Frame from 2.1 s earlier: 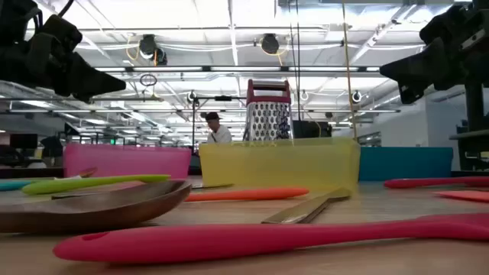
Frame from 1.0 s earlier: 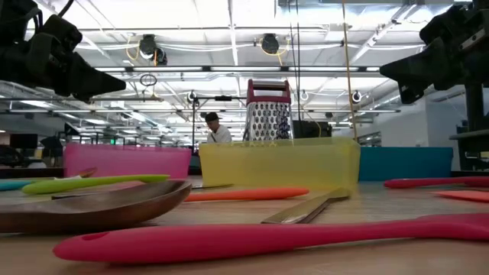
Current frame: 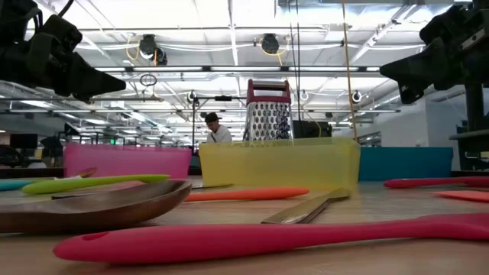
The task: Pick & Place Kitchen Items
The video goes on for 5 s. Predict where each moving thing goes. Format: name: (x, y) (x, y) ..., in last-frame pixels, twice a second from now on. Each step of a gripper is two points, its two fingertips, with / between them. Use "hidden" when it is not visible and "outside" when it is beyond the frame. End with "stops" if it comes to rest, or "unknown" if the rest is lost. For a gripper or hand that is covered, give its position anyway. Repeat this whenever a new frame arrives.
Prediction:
robot's left gripper: (126, 86)/(125, 85) (126, 87)/(125, 86) (126, 86)/(125, 86) (126, 86)/(125, 86) (126, 86)/(125, 86) (127, 84)/(126, 83) (127, 83)/(126, 82) (127, 85)/(127, 84) (127, 86)/(127, 85) (125, 95)/(123, 88) (128, 53)/(123, 44)
robot's right gripper: (384, 83)/(384, 83) (384, 83)/(384, 83) (384, 83)/(384, 83) (384, 83)/(384, 83) (384, 83)/(384, 83) (381, 61)/(381, 61) (384, 23)/(383, 23) (374, 43)/(374, 44) (366, 59)/(360, 65) (358, 50)/(352, 57) (334, 47)/(330, 53)

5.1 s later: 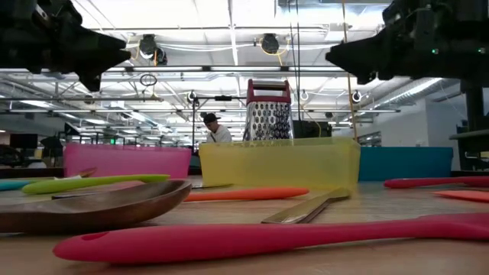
black-handled knife: (142, 191) (142, 191) (142, 191) (142, 191) (142, 191) (144, 191) (147, 191) (154, 191) (155, 190) (158, 189) (160, 189)
robot's left gripper: (132, 55)/(126, 46) (165, 56)/(161, 47) (185, 97)/(185, 90) (184, 154)/(189, 151) (168, 177)/(174, 176) (161, 183)/(167, 181) (166, 200)/(173, 203) (160, 211)/(162, 212) (170, 197)/(171, 197) (175, 192)/(176, 193) (179, 187)/(181, 188)
robot's right gripper: (328, 49)/(324, 55) (319, 54)/(315, 59) (319, 55)/(315, 60) (319, 55)/(315, 62) (316, 45)/(314, 50) (314, 48)/(313, 53) (314, 53)/(312, 59) (314, 54)/(312, 60) (313, 34)/(307, 41) (260, 84)/(256, 86) (237, 153)/(230, 148)

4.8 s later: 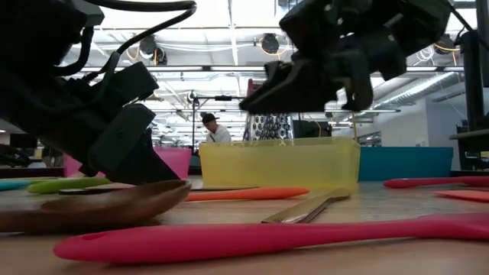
black-handled knife: (159, 189) (161, 189) (167, 187) (176, 183) (176, 181) (177, 169) (193, 116) (240, 106) (266, 121) hidden hidden
robot's left gripper: (178, 189)/(179, 189) (182, 185)/(184, 185) (194, 176)/(196, 175) (201, 174)/(203, 173) (209, 169)/(209, 169) (202, 94)/(203, 93) (182, 63)/(182, 63) (179, 50)/(180, 49) (182, 69)/(183, 69) (183, 77)/(184, 78) (183, 80)/(184, 80)
robot's right gripper: (246, 114)/(239, 112) (229, 182)/(222, 173) (235, 189)/(224, 174) (231, 182)/(225, 173) (228, 178)/(228, 177) (227, 168)/(227, 168) (235, 115)/(235, 115) (271, 107)/(271, 107) (301, 135)/(301, 135) (317, 155)/(317, 154) (320, 160)/(320, 160)

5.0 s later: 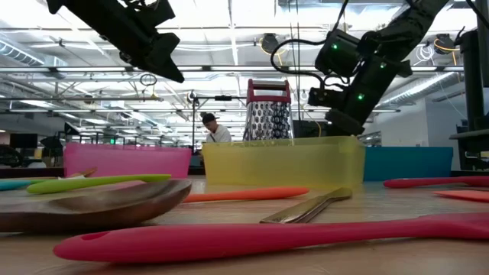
robot's left gripper: (183, 80)/(184, 80) (186, 83)/(187, 83) (188, 85)/(189, 85) (183, 82)/(185, 78) (136, 95)/(140, 83) outside outside outside outside outside outside
robot's right gripper: (320, 160)/(320, 160) (304, 149)/(305, 149) (281, 126)/(282, 124) (261, 85)/(263, 87) (259, 77)/(261, 80) (259, 77)/(260, 79) (260, 81)/(261, 82) (260, 80)/(261, 82) (260, 79)/(261, 81) (259, 78)/(260, 80) (261, 82)/(262, 83)

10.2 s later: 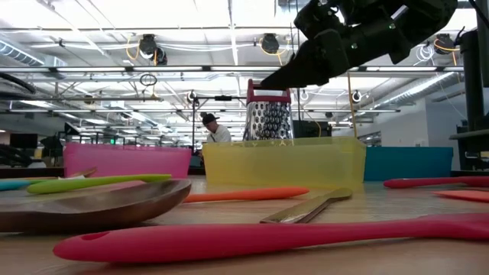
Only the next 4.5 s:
thin gold utensil: hidden hidden hidden hidden hidden (9, 180) (48, 180) (57, 180) stops
robot's left gripper: outside outside outside outside outside (4, 187)/(9, 189) (85, 181)/(89, 182) (123, 177)/(127, 178) (132, 129)/(135, 129) (101, 124)/(103, 124)

